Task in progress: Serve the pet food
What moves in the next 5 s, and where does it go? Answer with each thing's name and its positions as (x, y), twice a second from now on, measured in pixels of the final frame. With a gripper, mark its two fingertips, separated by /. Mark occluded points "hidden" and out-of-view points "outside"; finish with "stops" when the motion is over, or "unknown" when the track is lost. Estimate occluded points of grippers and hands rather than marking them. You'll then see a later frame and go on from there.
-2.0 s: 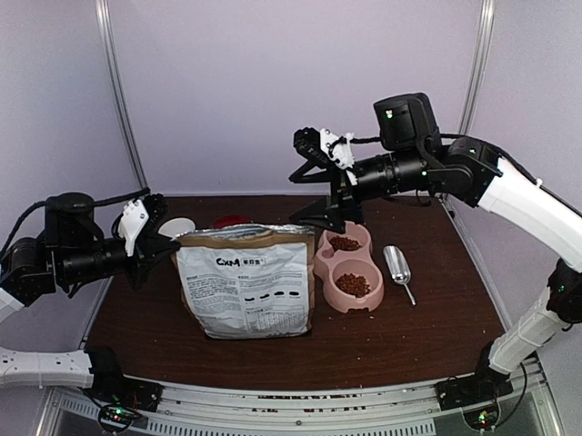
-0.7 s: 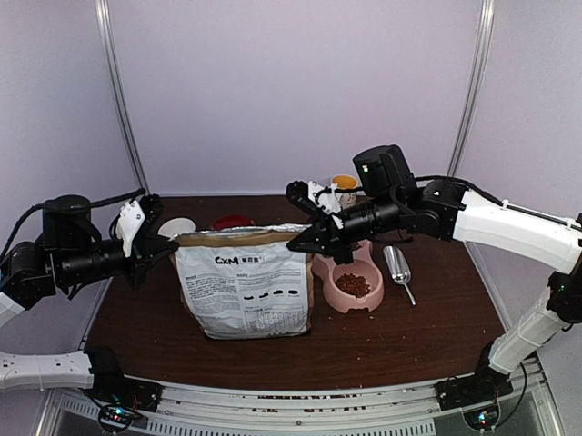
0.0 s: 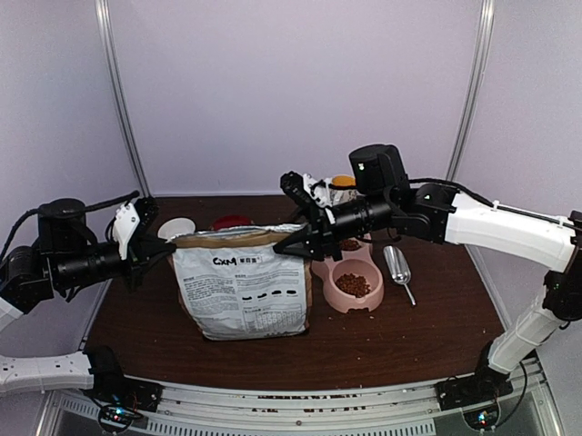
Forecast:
robot's left gripper: (173, 245)/(173, 245) (172, 245)/(172, 245) (171, 246)/(171, 247) (174, 247)/(176, 250) (185, 209)/(194, 236) (245, 206)/(251, 238) (273, 227)/(279, 250) (275, 242)/(275, 243) (266, 243)/(266, 243) stops
robot's right gripper: (275, 249)/(275, 234) (266, 243)/(266, 243) (266, 240)/(267, 236) (270, 240)/(270, 239) (292, 245)/(293, 230) (297, 246)/(297, 233) (295, 241)/(295, 235) (294, 235)/(294, 235) (294, 235)/(294, 235) (292, 245)/(290, 225) (274, 242)/(273, 231)

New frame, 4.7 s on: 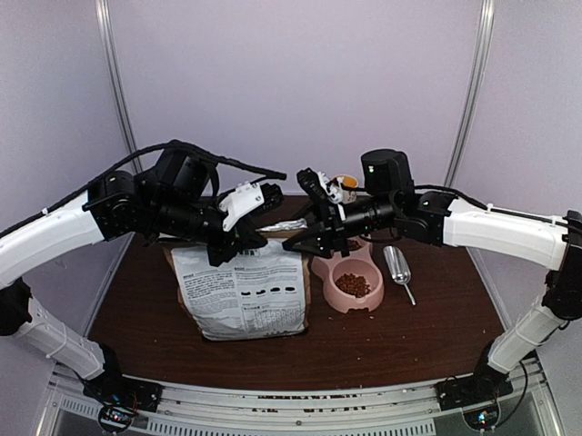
white and brown pet food bag: (243, 280) (243, 280) (243, 280) (243, 280) (243, 280) (246, 280) (251, 280) (257, 282) (261, 283) stops
robot's left gripper: (264, 242)/(264, 242) (264, 241)/(265, 245) (257, 240)/(258, 240) (253, 240)/(253, 242) (241, 237)/(242, 242) (238, 238)/(240, 245) (224, 238)/(227, 246) (199, 240)/(199, 241) (204, 245)/(207, 255) (191, 246)/(194, 258) (199, 252)/(200, 253)
robot's right gripper: (284, 246)/(283, 229) (268, 235)/(268, 234) (268, 234)/(268, 234) (271, 235)/(271, 235) (273, 236)/(273, 236) (277, 238)/(277, 238) (281, 239)/(281, 239) (291, 239)/(291, 239) (299, 228)/(300, 198) (262, 237)/(265, 204) (242, 247)/(244, 214)

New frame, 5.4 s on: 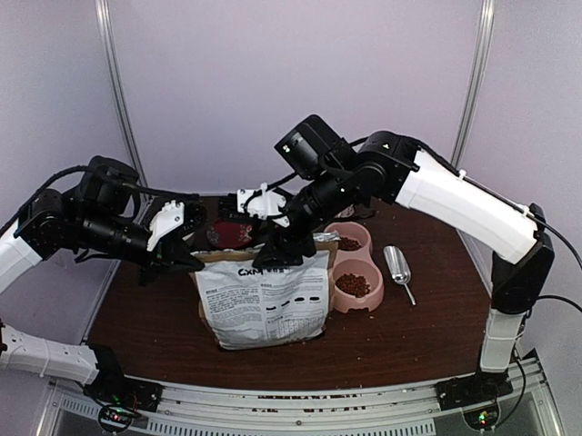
white and brown pet food bag: (265, 291) (268, 301) (267, 302) (267, 301) (266, 301) (265, 300) (265, 299) stops
robot's left gripper: (203, 266)/(203, 266) (207, 287)/(207, 287) (206, 287)/(206, 288) (205, 287)/(205, 288) (204, 285)/(204, 285) (204, 260)/(204, 260) (204, 261)/(204, 261) (202, 260)/(202, 260) (202, 260)/(202, 261) (202, 260)/(202, 260) (203, 250)/(202, 267)
robot's right gripper: (255, 266)/(253, 237) (255, 278)/(251, 250) (216, 283)/(213, 270) (222, 278)/(218, 258) (223, 274)/(223, 274) (227, 278)/(226, 271) (250, 274)/(248, 263) (254, 273)/(252, 264) (263, 264)/(263, 264) (274, 257)/(274, 257) (281, 256)/(281, 242)

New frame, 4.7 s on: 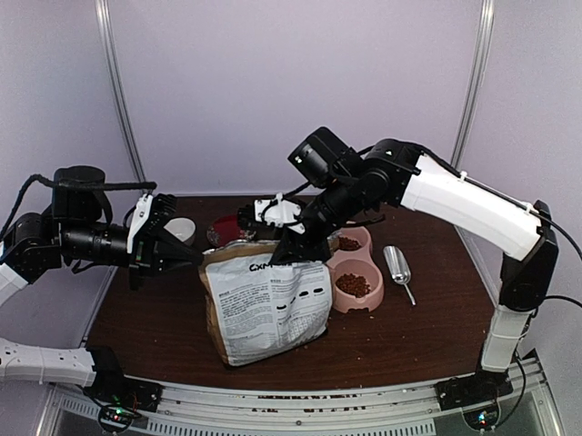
white and brown pet food bag: (268, 295) (268, 295) (269, 294) (268, 293) (267, 294) (266, 295) (266, 293) (267, 292) (269, 291) (271, 291) (258, 289)
robot's left gripper: (202, 260)/(202, 260) (211, 244)/(213, 274) (233, 253)/(233, 253) (226, 262)/(226, 262) (220, 264)/(220, 265) (218, 263)/(218, 263) (227, 217)/(234, 240) (273, 235)/(280, 258) (274, 253)/(275, 253) (277, 257)/(278, 258) (271, 257)/(271, 257)
robot's right gripper: (275, 260)/(275, 252) (286, 254)/(285, 240) (307, 248)/(307, 233) (315, 244)/(315, 215) (306, 237)/(306, 237) (311, 243)/(311, 243) (313, 241)/(313, 241) (314, 240)/(314, 240) (316, 239)/(316, 239) (317, 239)/(317, 239) (334, 213)/(337, 184)

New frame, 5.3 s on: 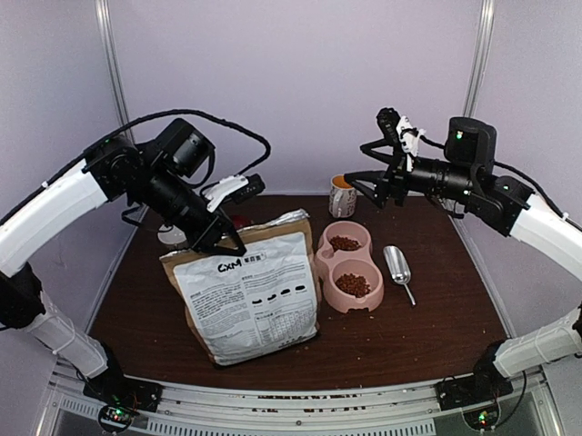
white and brown pet food bag: (248, 287) (184, 288) (151, 283) (135, 274) (125, 265) (122, 264) stops
robot's left gripper: (242, 252)/(242, 252) (166, 254)/(166, 254) (132, 241)/(132, 242) (108, 233)/(109, 233) (106, 217)/(106, 217) (99, 207)/(100, 208) (92, 209)/(93, 209) (97, 216)/(97, 216) (115, 220)/(117, 225) (110, 207)/(120, 222) (108, 179)/(125, 196)
robot's right gripper: (346, 177)/(362, 149) (343, 167)/(362, 143) (337, 171)/(356, 148) (337, 171)/(356, 148) (336, 172)/(355, 150) (337, 177)/(356, 154) (338, 177)/(356, 155) (334, 181)/(352, 160) (332, 184)/(350, 164) (332, 176)/(351, 155) (333, 165)/(351, 147)

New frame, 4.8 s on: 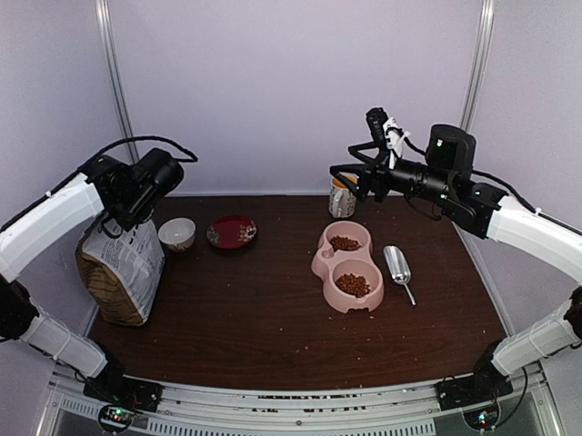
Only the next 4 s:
robot's left gripper: (107, 190)/(121, 206) (120, 167)/(154, 191) (136, 178)/(172, 196) (142, 193)/(177, 208) stops
robot's right gripper: (332, 170)/(350, 150) (341, 162)/(367, 147) (390, 172)/(425, 174) (430, 206)/(467, 214) (431, 226)/(468, 229) (446, 240)/(481, 244) (445, 225)/(477, 231) stops

